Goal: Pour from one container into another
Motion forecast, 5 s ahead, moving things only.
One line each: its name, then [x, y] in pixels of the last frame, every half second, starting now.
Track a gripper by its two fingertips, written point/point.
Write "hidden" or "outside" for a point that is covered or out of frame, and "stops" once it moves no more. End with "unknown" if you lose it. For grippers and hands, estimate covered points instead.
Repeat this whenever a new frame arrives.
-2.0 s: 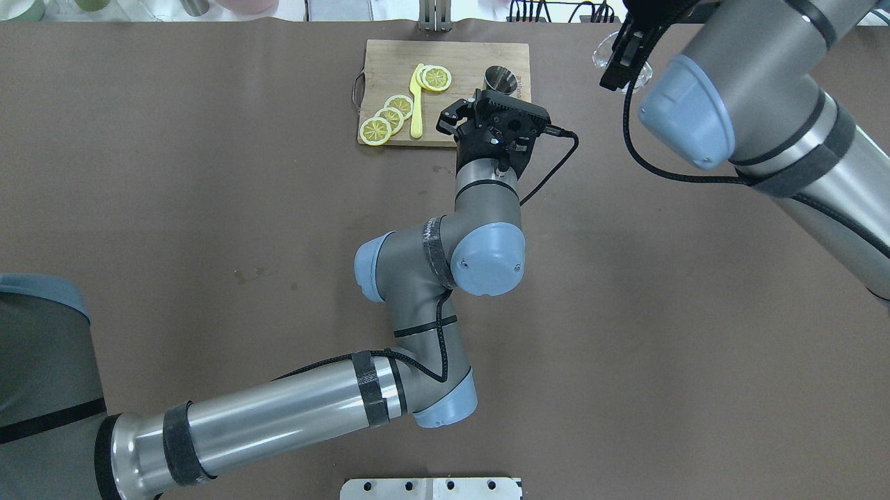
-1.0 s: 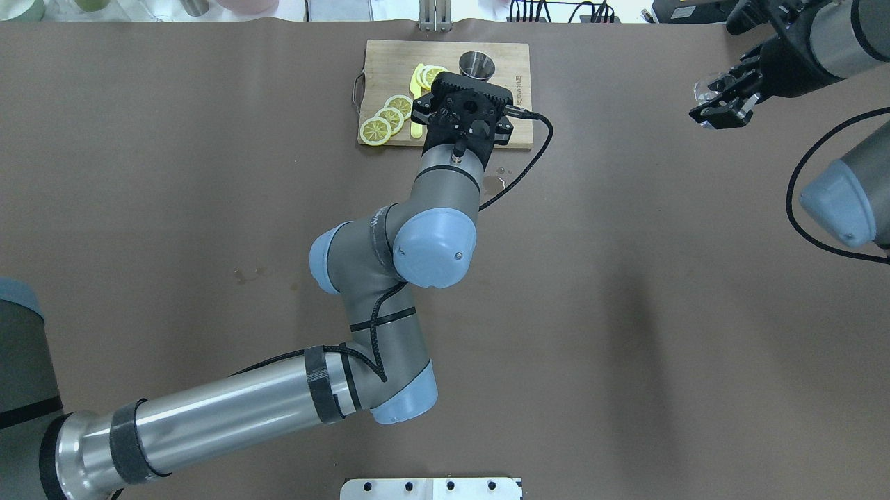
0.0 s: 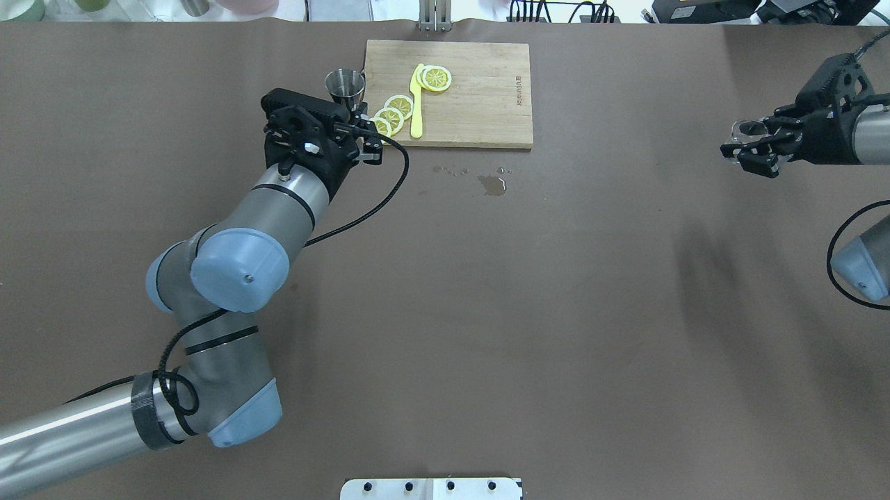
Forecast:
steel jigger: [349, 94] [272, 111] [206, 138] [205, 152] [218, 156] [230, 164] [247, 186] [255, 202] [258, 211] [262, 218] [265, 220]
small clear glass: [747, 140] [701, 153] [675, 166] [655, 181] stops
robot's left gripper: [351, 103]/[364, 106] [277, 117]/[289, 121] [219, 142]/[231, 145] [219, 153]/[230, 156] [232, 156]/[243, 159] [242, 160]/[253, 162] [260, 180]/[272, 182] [266, 193]/[278, 195] [270, 203]/[281, 206] [272, 209]/[283, 211] [273, 211]/[284, 214]
robot's right gripper: [722, 152]/[738, 133] [673, 164]/[689, 146] [653, 176]/[668, 159] [634, 191]/[650, 175] [632, 192]/[648, 175] [636, 196]/[651, 180] [637, 191]/[653, 176] [640, 187]/[659, 175] [641, 184]/[661, 173] [640, 187]/[659, 176] [631, 198]/[667, 177]

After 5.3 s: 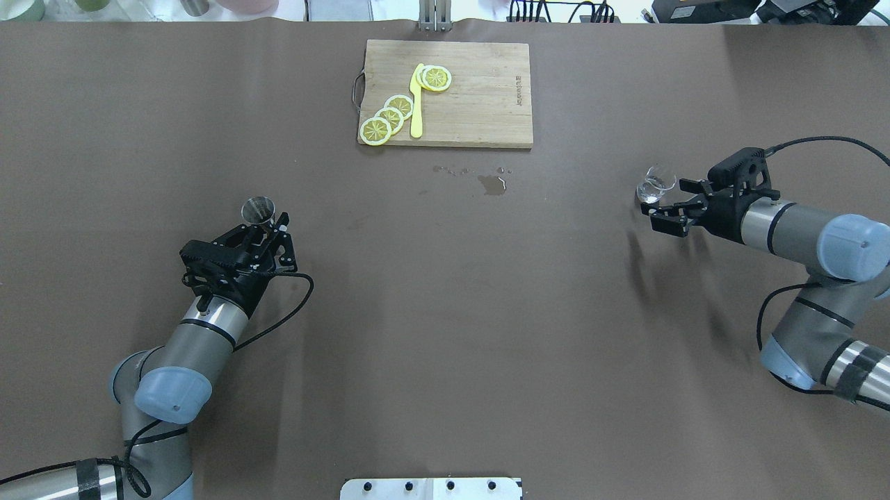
steel jigger: [267, 221] [271, 222] [274, 223] [275, 224] [276, 225] [277, 225] [277, 227] [278, 231] stops
robot's left gripper: [275, 212]/[287, 214] [279, 212]/[290, 215] [281, 212]/[292, 215] [282, 214]/[293, 217] [283, 215]/[294, 218] [283, 216]/[294, 218] [283, 216]/[294, 219] [280, 216]/[297, 219] stops
robot's right gripper: [644, 209]/[680, 187] [695, 254]/[727, 227] [759, 280]/[784, 246] [783, 257]/[805, 223] [824, 242]/[845, 211] [881, 216]/outside outside outside outside outside outside

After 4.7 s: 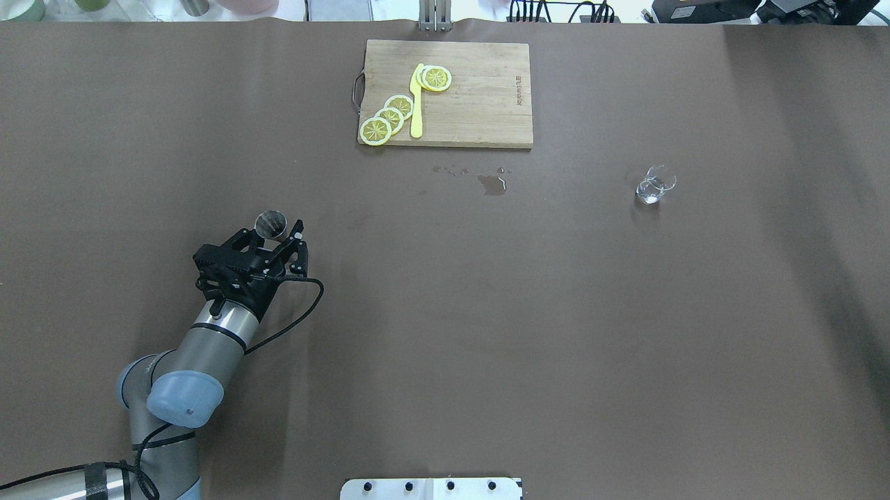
robot's left gripper: [277, 216]/[302, 222] [273, 216]/[305, 224] [264, 217]/[310, 228] [260, 217]/[310, 229] [250, 220]/[301, 231] [248, 249]/[301, 261] [246, 278]/[300, 290] [238, 273]/[295, 287] [249, 255]/[308, 271] [274, 232]/[334, 248] [291, 213]/[351, 231]
robot's right gripper: outside outside outside outside outside outside outside outside stops

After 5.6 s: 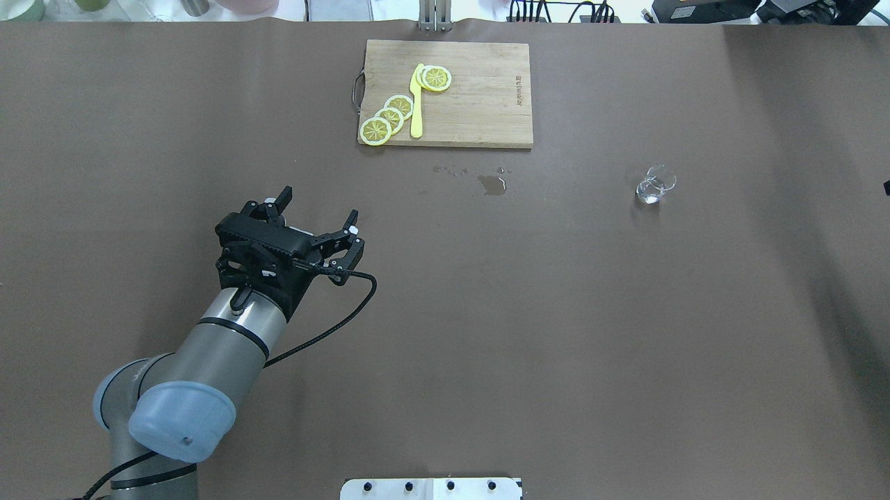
robot's left gripper: [294, 190]/[354, 212] [301, 175]/[359, 200] [291, 151]/[348, 177] [252, 122]/[309, 145] [198, 108]/[256, 125] [88, 100]/[142, 114] outside outside outside outside outside

